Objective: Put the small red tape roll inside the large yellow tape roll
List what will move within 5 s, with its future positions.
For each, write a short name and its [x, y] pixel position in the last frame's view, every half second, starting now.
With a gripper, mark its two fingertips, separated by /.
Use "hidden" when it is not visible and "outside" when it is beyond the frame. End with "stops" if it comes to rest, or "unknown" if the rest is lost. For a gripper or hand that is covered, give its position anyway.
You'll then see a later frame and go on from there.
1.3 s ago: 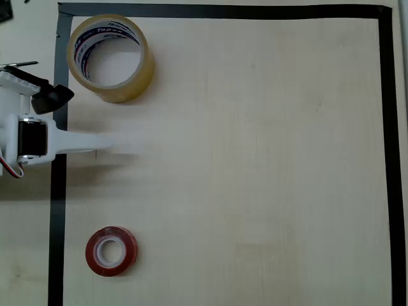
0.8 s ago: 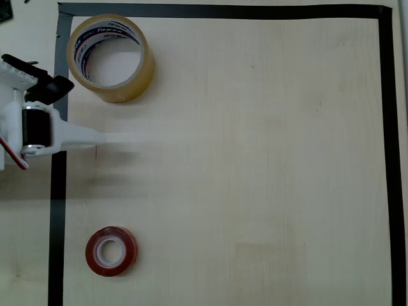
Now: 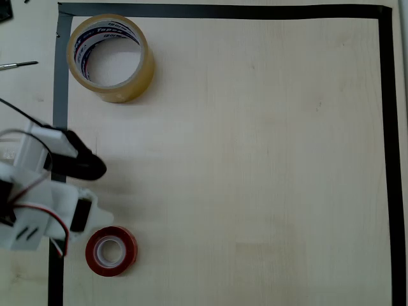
small red tape roll: [112, 251] [112, 251] [112, 251] [111, 240] [102, 223] [93, 161] [90, 80] [91, 48] [100, 54] [110, 61] [110, 61]
gripper: [91, 215]/[104, 219] [85, 236]/[105, 246] [78, 232]/[102, 242] [79, 227]/[100, 235] [83, 219]/[89, 221] [76, 167]/[82, 166] [77, 98]/[82, 94] [82, 69]/[87, 64] [87, 75]/[105, 55] [103, 103]/[127, 85] [95, 146]/[111, 139]

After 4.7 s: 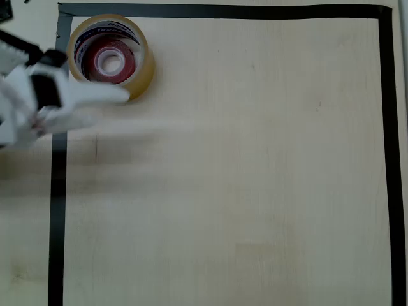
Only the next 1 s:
gripper: [99, 121]/[121, 107] [98, 153]/[113, 148] [98, 153]/[112, 148]

